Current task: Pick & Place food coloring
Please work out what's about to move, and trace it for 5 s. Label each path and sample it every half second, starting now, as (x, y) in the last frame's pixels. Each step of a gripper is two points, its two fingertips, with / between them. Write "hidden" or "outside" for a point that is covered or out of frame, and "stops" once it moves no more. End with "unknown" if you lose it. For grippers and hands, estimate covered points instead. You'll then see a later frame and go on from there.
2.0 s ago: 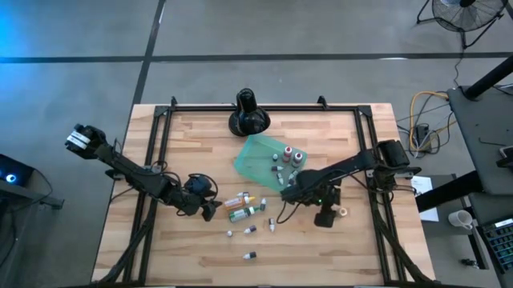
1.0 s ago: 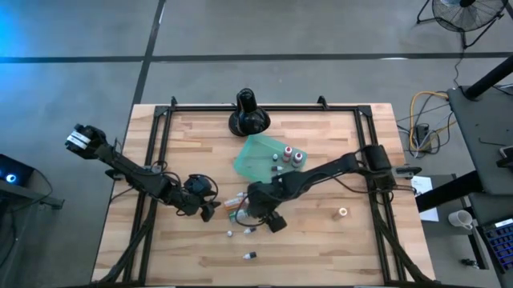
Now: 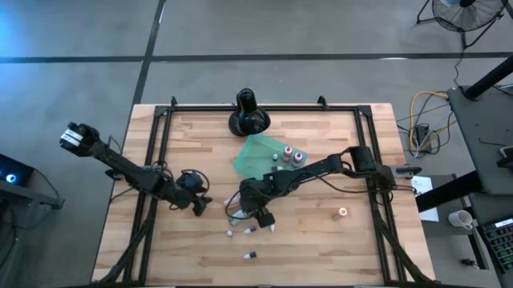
large green food coloring bottle: (243, 214) (242, 213) (258, 209) (293, 223) (308, 226) (311, 227) (307, 226) stops
robot's left gripper: (209, 192)/(213, 199) (206, 188)/(211, 195) (207, 187)/(211, 195) (207, 187)/(212, 194) (207, 187)/(212, 194) (207, 186)/(212, 193) (207, 186)/(212, 193) (209, 186)/(213, 194) (212, 186)/(216, 194) (214, 191)/(218, 199) (213, 202)/(217, 209)
robot's right gripper: (250, 215)/(246, 206) (248, 211)/(245, 206) (268, 209)/(266, 204) (300, 223)/(303, 220) (317, 229)/(322, 225) (314, 230)/(320, 224) (296, 215)/(302, 206) (257, 198)/(252, 188) (253, 201)/(249, 192) (251, 206)/(246, 196) (247, 201)/(243, 191)

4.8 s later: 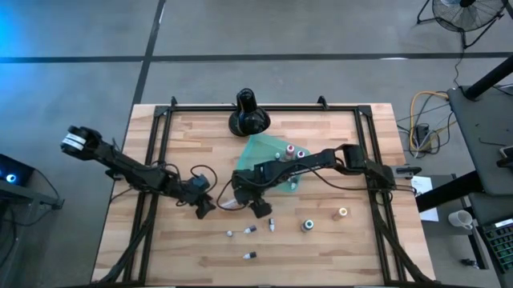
large orange food coloring bottle: (235, 202) (232, 203) (243, 188) (253, 173) (261, 161) hidden (337, 161) (346, 182) (345, 187) (341, 190) (338, 193)
large dark red food coloring bottle: (300, 158) (300, 158) (300, 158) (300, 158) (300, 158) (300, 158) (300, 158) (293, 164) (289, 168) stops
small white-capped dropper bottle: hidden hidden hidden hidden (286, 175) (286, 175) (286, 175) (279, 175) (268, 175) (258, 174) (258, 174)
robot's left gripper: (213, 200)/(217, 208) (215, 205)/(218, 212) (219, 206)/(223, 213) (218, 204)/(221, 211) (217, 194)/(221, 201) (214, 191)/(219, 198) stops
robot's right gripper: (248, 206)/(244, 197) (243, 207)/(239, 197) (243, 207)/(239, 200) (250, 194)/(248, 190) (274, 161)/(275, 156) (304, 141)/(308, 138) (335, 174)/(340, 173) (348, 195)/(355, 194) (342, 196)/(348, 195) (339, 197)/(347, 197) (337, 192)/(346, 191)

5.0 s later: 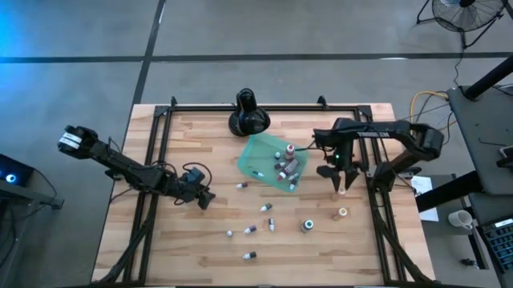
green plastic tray: (273, 162) (273, 162) (273, 162) (269, 163) (264, 166) stops
large dark red food coloring bottle: (289, 168) (289, 168) (289, 168) (286, 171) (279, 177) (273, 181) stops
large pink-red food coloring bottle: (289, 152) (289, 152) (289, 152) (288, 154) (283, 160) (280, 164) stops
small white-capped dropper bottle: (277, 156) (277, 156) (277, 156) (276, 158) (271, 161) (268, 163) (268, 163) (268, 163) hidden hidden hidden
small white-capped dropper bottle: (280, 166) (280, 166) (280, 166) (277, 167) (271, 170) (267, 173) (267, 173) (267, 173) hidden hidden hidden
small white-capped dropper bottle: (258, 174) (258, 174) (258, 174) (255, 174) (248, 174) (242, 174) (242, 174) (242, 174) (242, 174) hidden hidden
small white-capped dropper bottle: (293, 176) (293, 176) (293, 176) (289, 178) (280, 184) (273, 189) stops
small white-capped dropper bottle: (293, 184) (293, 184) (293, 184) (285, 186) (273, 191) (264, 194) (264, 194) (264, 194) hidden hidden hidden
robot's left gripper: (211, 190)/(216, 195) (211, 189)/(216, 195) (211, 190)/(216, 195) (210, 190)/(216, 195) (210, 190)/(216, 195) (213, 187)/(218, 194) (234, 168)/(237, 178) (265, 163)/(270, 172) (266, 174)/(270, 184) (266, 180)/(270, 189) (266, 181)/(268, 185)
robot's right gripper: (337, 192)/(346, 191) (328, 168)/(333, 162) (312, 146)/(315, 141) (303, 155)/(304, 154) (295, 168)/(296, 167) (298, 158)/(298, 157) (320, 169)/(321, 168) (324, 169)/(324, 168) (319, 154)/(319, 152) stops

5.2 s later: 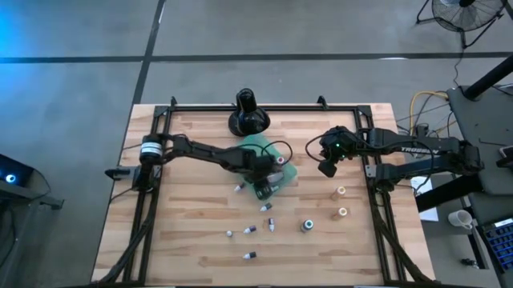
large dark red food coloring bottle: (271, 178) (247, 157) hidden (216, 180) (184, 217) (190, 221) (195, 220) (196, 220) hidden hidden hidden
robot's left gripper: (263, 179)/(265, 183) (233, 157)/(235, 161) (227, 161)/(230, 164) (214, 182)/(218, 185) (176, 218)/(180, 220) (184, 220)/(189, 223) (191, 217)/(198, 221) (191, 206)/(198, 213) (194, 209)/(198, 219) stops

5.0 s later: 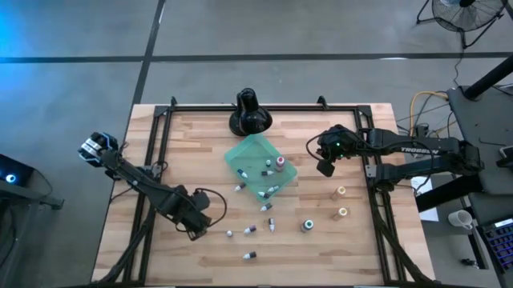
large dark red food coloring bottle: hidden hidden hidden hidden (207, 206) hidden hidden hidden hidden (236, 157) (236, 157)
robot's left gripper: (193, 213)/(197, 222) (193, 215)/(198, 224) (193, 215)/(196, 220) (195, 214)/(198, 217) (213, 182)/(216, 185) (234, 150)/(237, 154) (235, 153)/(238, 157) (232, 153)/(237, 159) (231, 152)/(236, 159) (244, 191)/(248, 198) (237, 186)/(242, 192)

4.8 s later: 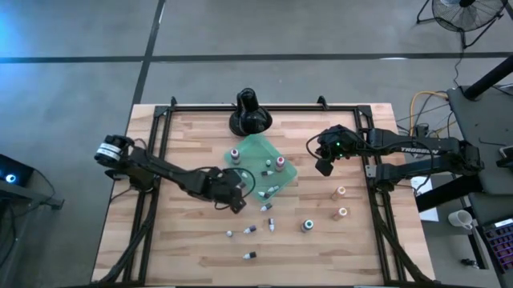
small white-capped dropper bottle: (240, 187) (240, 187) (240, 186) (240, 185) hidden hidden (174, 218) (173, 220) (173, 221) stops
robot's left gripper: (236, 185)/(241, 192) (235, 186)/(240, 192) (238, 186)/(244, 192) (240, 186)/(242, 188) (217, 198)/(218, 199) (185, 216)/(186, 217) (172, 221)/(174, 222) (172, 222)/(174, 223) (174, 222)/(178, 225) (182, 217)/(186, 220) (224, 214)/(225, 219)

